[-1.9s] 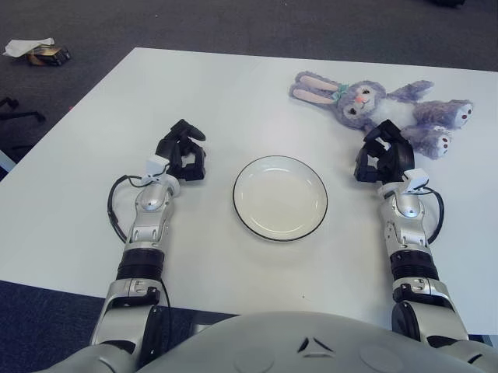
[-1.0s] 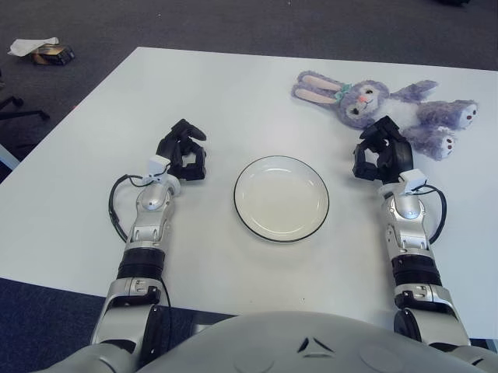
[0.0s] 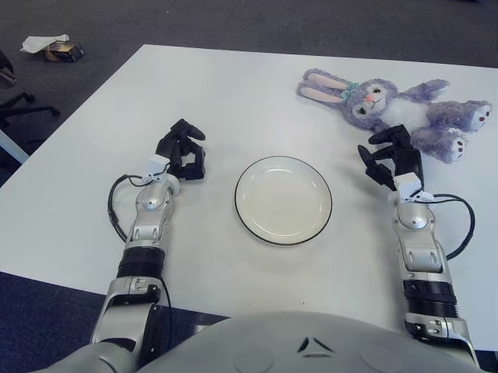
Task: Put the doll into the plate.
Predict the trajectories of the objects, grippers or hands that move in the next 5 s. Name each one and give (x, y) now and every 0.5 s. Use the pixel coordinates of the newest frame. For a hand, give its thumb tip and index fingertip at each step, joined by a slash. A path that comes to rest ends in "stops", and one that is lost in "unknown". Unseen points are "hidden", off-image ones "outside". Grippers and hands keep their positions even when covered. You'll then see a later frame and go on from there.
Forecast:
right robot hand: (360, 145)/(369, 141) (365, 145)/(386, 125) (373, 140)/(404, 112) (377, 135)/(412, 103) (378, 134)/(413, 99) (368, 132)/(403, 93) (351, 131)/(379, 89) (347, 126)/(375, 83) (358, 116)/(386, 77) (366, 114)/(393, 77) (372, 115)/(398, 78)

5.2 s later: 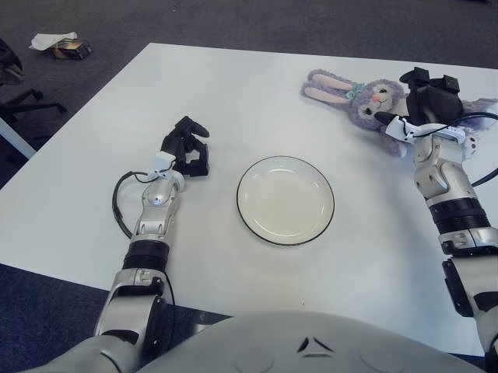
right robot hand: (375, 115)/(400, 78) (378, 118)/(400, 83) (378, 119)/(398, 87) (380, 120)/(399, 89) (380, 122)/(399, 90) (379, 124)/(399, 91) (378, 127)/(400, 93) (379, 132)/(402, 95) (381, 132)/(402, 95) (385, 133)/(402, 94) (389, 133)/(401, 93)

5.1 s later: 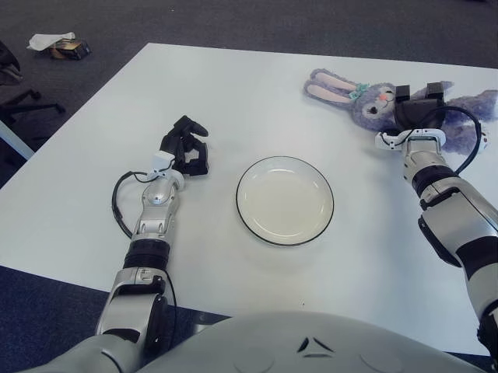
purple plush rabbit doll: (412, 111) (413, 114) (412, 117) (413, 117) (412, 117) (407, 112) (399, 107) (390, 103) (372, 101) (353, 100) (333, 98)
right robot hand: (390, 133)/(401, 93) (391, 134)/(402, 93) (392, 136)/(403, 96) (393, 135)/(404, 96) (390, 133)/(402, 96) (389, 127)/(397, 93) (382, 121)/(389, 88) (377, 117)/(382, 83) (368, 118)/(369, 80) (357, 120)/(354, 78) (346, 121)/(340, 75)

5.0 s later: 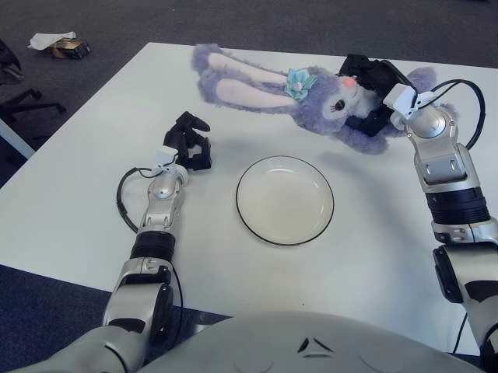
purple plush rabbit doll: (333, 98) (309, 109) (287, 121) (269, 129) (254, 137) (249, 142) (246, 148) (243, 150) (234, 144) (224, 143) (210, 147)
white plate with dark rim: (285, 201) (285, 201) (286, 201) (283, 207) (278, 215) (276, 219) stops
right robot hand: (346, 121)/(340, 75) (333, 129)/(319, 82) (319, 138)/(300, 93) (310, 146)/(288, 101) (300, 153)/(278, 109) (298, 157)/(275, 114) (295, 161)/(272, 119) (294, 159)/(270, 117) (296, 153)/(272, 107) (298, 149)/(272, 100) (300, 150)/(271, 99)

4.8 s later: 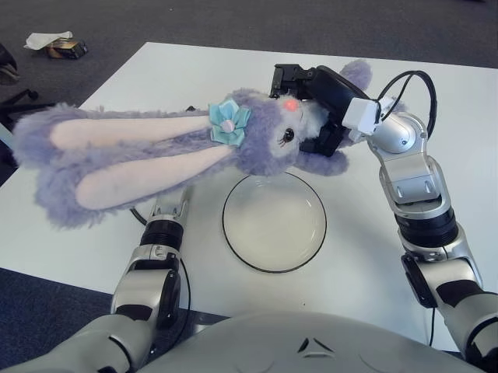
purple plush rabbit doll: (218, 142) (203, 156) (205, 178) (210, 194) (213, 197) (210, 171) (229, 188) (237, 178) (238, 174) (240, 171) (239, 170)
right robot hand: (300, 146)/(272, 96) (301, 158)/(270, 106) (302, 172)/(268, 125) (303, 180)/(267, 137) (303, 183)/(267, 142) (288, 185)/(266, 135) (276, 167)/(259, 141) (279, 158)/(258, 137) (281, 155)/(257, 134) (287, 141)/(261, 121) (312, 81)/(284, 72)

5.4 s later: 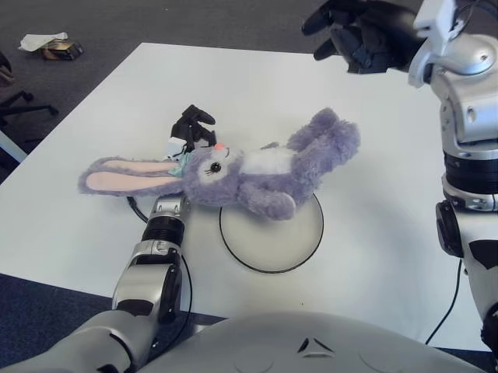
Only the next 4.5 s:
right robot hand: (332, 33)/(303, 32) (361, 20)/(330, 27) (376, 33)/(349, 41) (370, 74)/(352, 75) (364, 97)/(349, 98) (357, 114)/(343, 114) (354, 121)/(340, 118) (351, 128)/(337, 122) (353, 143)/(348, 128) (357, 134)/(355, 128)

